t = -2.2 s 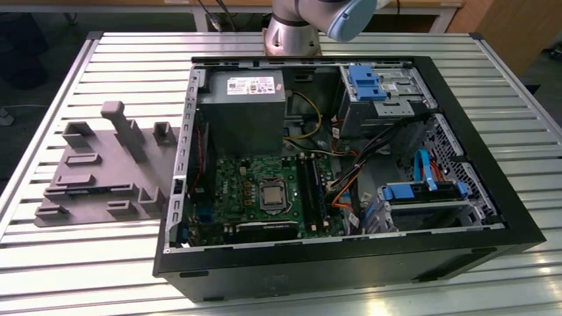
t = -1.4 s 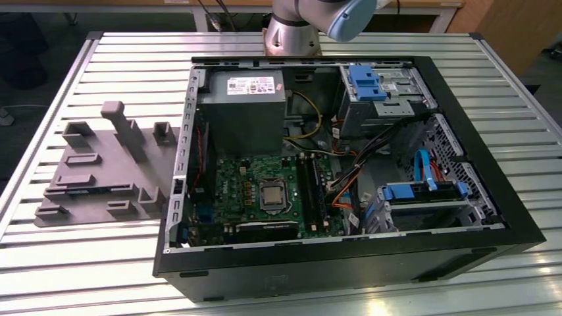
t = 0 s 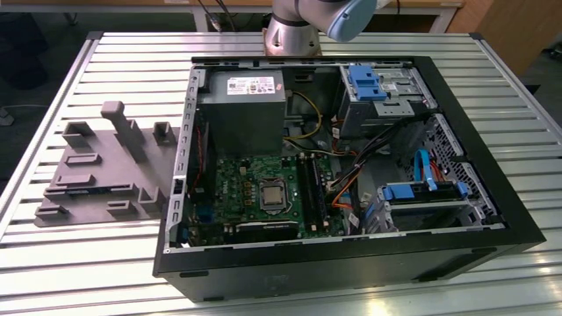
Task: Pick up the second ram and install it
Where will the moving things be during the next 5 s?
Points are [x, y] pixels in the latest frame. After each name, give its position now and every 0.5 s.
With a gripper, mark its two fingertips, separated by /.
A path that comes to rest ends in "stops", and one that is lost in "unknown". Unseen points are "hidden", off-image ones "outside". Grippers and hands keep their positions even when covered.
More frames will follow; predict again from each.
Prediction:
gripper: [1, 129]/[0, 129] [1, 129]/[0, 129] [2, 127]/outside [6, 120]/outside [8, 118]/outside [12, 122]/outside [19, 126]/[5, 148] [24, 130]/[10, 153] [26, 132]/[12, 154] [26, 132]/[12, 154] [29, 135]/[16, 157]

